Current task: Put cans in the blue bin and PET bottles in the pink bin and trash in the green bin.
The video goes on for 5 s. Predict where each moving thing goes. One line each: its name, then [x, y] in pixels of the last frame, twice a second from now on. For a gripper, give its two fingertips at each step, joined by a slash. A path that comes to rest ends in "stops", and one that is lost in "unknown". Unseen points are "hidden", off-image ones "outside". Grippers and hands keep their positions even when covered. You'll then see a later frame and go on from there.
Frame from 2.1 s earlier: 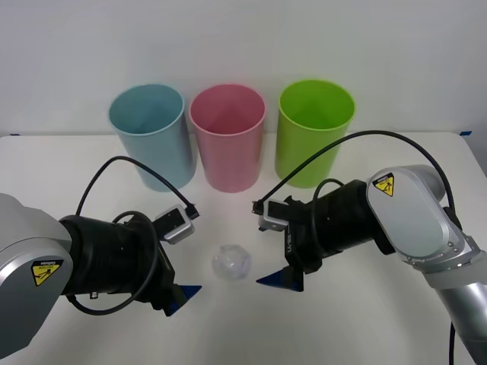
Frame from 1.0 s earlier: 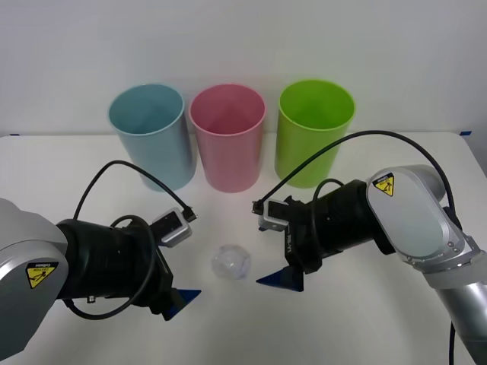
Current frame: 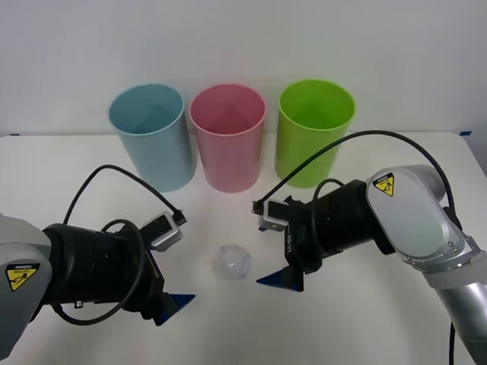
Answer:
left gripper: [196, 296]/[166, 246] [184, 295]/[155, 248] [170, 298]/[142, 250] [154, 301]/[127, 254] [142, 306]/[115, 256] [126, 315]/[102, 261] [109, 332]/[87, 274] [112, 341]/[86, 287] [110, 335]/[85, 285] [108, 332]/[84, 282] [103, 332]/[79, 280]

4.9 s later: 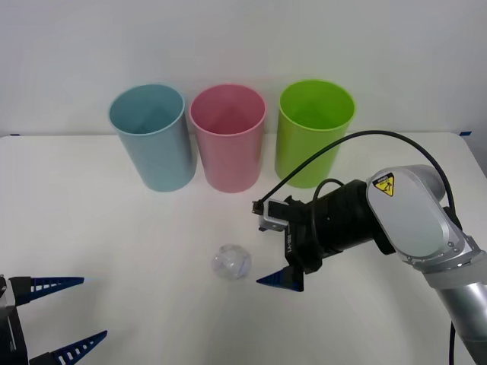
left gripper: [107, 331]/[84, 280] [90, 334]/[66, 281] [72, 338]/[48, 281] [63, 350]/[41, 289] [72, 351]/[51, 291] stops
right gripper: [256, 281]/[259, 229] [256, 281]/[259, 229] [256, 281]/[259, 229] [256, 281]/[259, 229] [256, 281]/[259, 229] [256, 281]/[259, 229] [256, 281]/[259, 229] [256, 281]/[259, 229] [256, 281]/[259, 229] [241, 262]/[245, 208] [244, 266]/[248, 212]

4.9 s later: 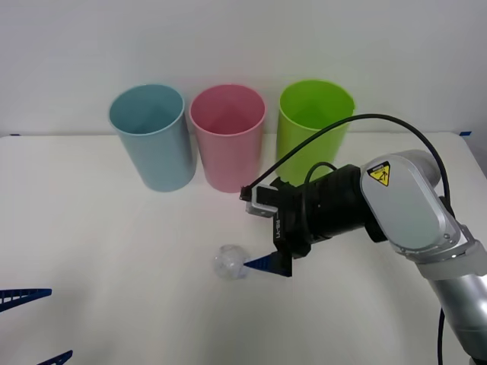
right gripper: [243, 265]/[247, 210] [246, 270]/[250, 216] [245, 276]/[249, 222] [244, 281]/[247, 228] [240, 284]/[243, 232] [234, 287]/[238, 236] [230, 290]/[234, 240] [226, 290]/[230, 241] [223, 290]/[227, 241] [222, 286]/[226, 244] [223, 279]/[227, 247]

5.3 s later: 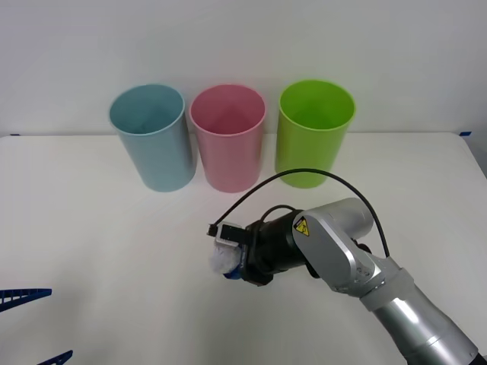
crumpled white paper ball: [228, 256] [226, 256] [228, 250] [235, 246] [260, 228] [294, 192] [301, 137] [313, 91] [321, 83] [315, 81] [319, 79]
right gripper: [224, 275]/[228, 247] [222, 275]/[226, 247] [223, 268]/[228, 241] [227, 266]/[237, 235] [246, 248]/[260, 218] [276, 209]/[297, 184] [278, 151]/[304, 130] [292, 104]/[318, 86] [301, 96]/[324, 79] [298, 94]/[319, 78] [302, 90]/[322, 75]

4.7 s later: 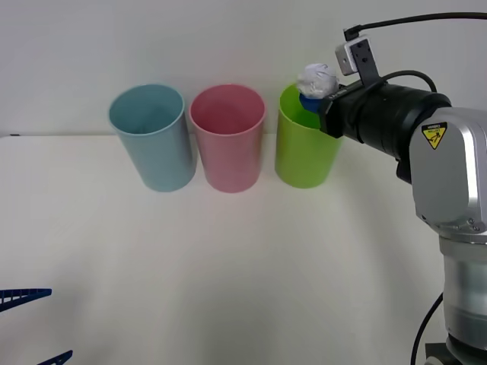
right gripper: [300, 94]/[320, 78] [303, 89]/[323, 74] [302, 90]/[321, 75] [300, 91]/[319, 77] [299, 91]/[317, 76] [297, 90]/[317, 74] [295, 91]/[325, 71] [291, 91]/[334, 65] [275, 73]/[320, 42] [286, 107]/[332, 71] [297, 154]/[340, 113]

